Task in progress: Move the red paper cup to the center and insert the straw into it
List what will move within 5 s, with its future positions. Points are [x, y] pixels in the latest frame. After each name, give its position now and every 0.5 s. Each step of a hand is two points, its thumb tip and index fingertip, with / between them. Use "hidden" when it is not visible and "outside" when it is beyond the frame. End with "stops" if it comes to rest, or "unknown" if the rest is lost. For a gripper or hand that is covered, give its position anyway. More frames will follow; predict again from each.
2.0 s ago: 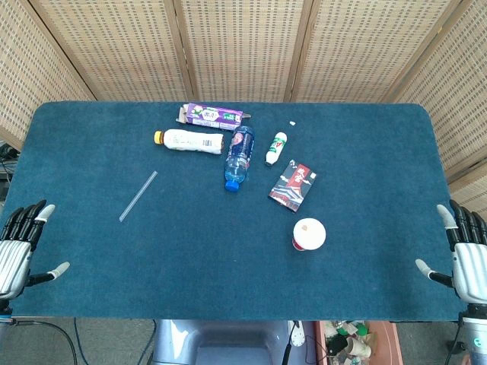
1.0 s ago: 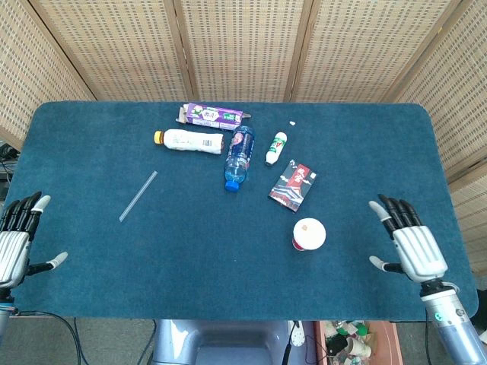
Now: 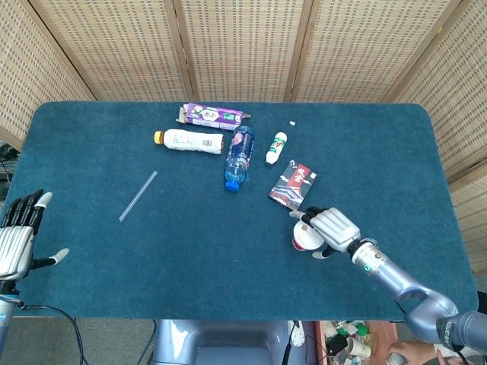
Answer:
red paper cup with white lid: [308, 236] [295, 237] [251, 232] [204, 237] [200, 244] [202, 248] stops
left robot hand: [68, 250]/[52, 193] [69, 249]/[52, 193] [66, 249]/[49, 192] [63, 247]/[44, 190] [62, 246]/[42, 189] [62, 246]/[42, 189] [63, 247]/[43, 189] [65, 238]/[50, 181] [83, 214]/[85, 166] [115, 189]/[132, 164] [137, 177]/[156, 158]
right robot hand: [314, 255]/[291, 214] [298, 253]/[282, 222] [257, 248]/[235, 217] [212, 252]/[188, 222] [207, 260]/[184, 226] [221, 258]/[190, 215] [261, 242]/[228, 195] [332, 226]/[314, 176] [381, 239]/[388, 185] [389, 240]/[403, 186] [391, 238]/[406, 184]
human hand: [403, 362]/[390, 350] [361, 351]/[353, 355] [339, 344]/[335, 337] [347, 355]/[339, 350] outside [353, 357]/[350, 350] [351, 363]/[347, 359] outside [351, 348]/[347, 335] outside [361, 363]/[356, 360]

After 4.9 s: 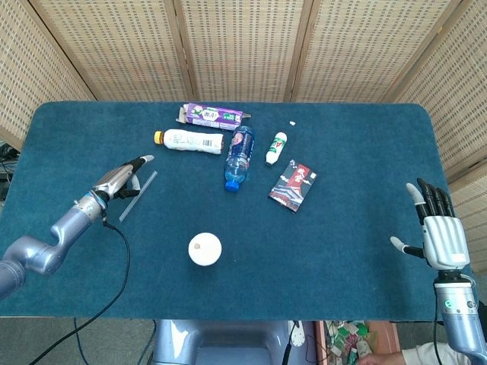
clear plastic straw: [139, 197] [139, 197] hidden hidden [162, 211] [161, 210] [157, 207] [151, 199] [152, 193] stops
left robot hand: [134, 177]/[153, 157] [147, 176]/[163, 158] [153, 182]/[169, 165] [164, 201]/[185, 185] [171, 218]/[196, 204] [163, 232]/[190, 219] [137, 234]/[162, 218] [112, 214]/[134, 196] [103, 196]/[119, 173] [126, 194]/[136, 182] [152, 208]/[164, 192]

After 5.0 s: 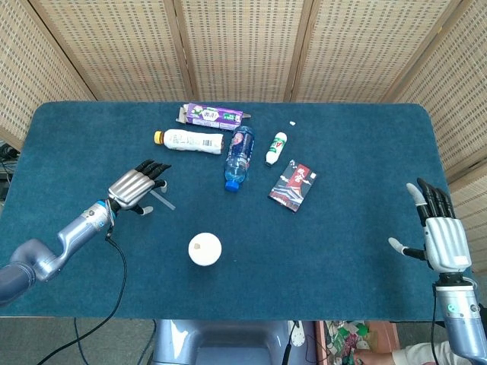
clear plastic straw: [152, 193] [152, 193] [152, 193] [152, 193] [151, 194] [148, 195] [154, 183] [170, 186] [181, 212] [182, 220] [190, 224]
left robot hand: [152, 208]/[164, 192] [155, 212]/[164, 199] [160, 210]/[166, 199] [163, 206]/[168, 200] [165, 207]/[169, 203] [167, 206]/[167, 203] [171, 193]/[170, 191] [189, 200]/[186, 196] [184, 224]/[182, 219] [184, 225]/[181, 220] [191, 226]/[188, 222]
right robot hand: [390, 240]/[408, 184] [389, 239]/[406, 185] [389, 239]/[407, 184] [390, 239]/[408, 184] [389, 239]/[408, 184] [390, 239]/[408, 184] [389, 239]/[407, 184] [394, 237]/[415, 182] [401, 236]/[424, 181] stops
human hand: [356, 363]/[352, 353] [344, 361]/[341, 354] [344, 355]/[338, 345] [342, 363]/[336, 360] outside outside outside [346, 363]/[342, 357] [345, 360]/[348, 352] [339, 363]/[335, 360] [332, 362]/[328, 354]

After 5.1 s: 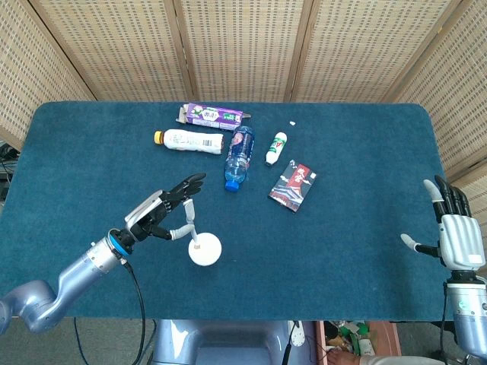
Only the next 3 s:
clear plastic straw: [192, 225] [197, 227] [196, 227] [196, 228] [196, 229] [200, 233] [199, 237]
left robot hand: [193, 226]/[190, 222] [198, 230]/[196, 226] [197, 229]/[196, 225] [198, 230]/[196, 226] [198, 231]/[196, 227] [202, 235]/[202, 231] [199, 238]/[211, 217]
human hand: [331, 362]/[327, 352] [371, 363]/[365, 361] outside outside outside outside outside

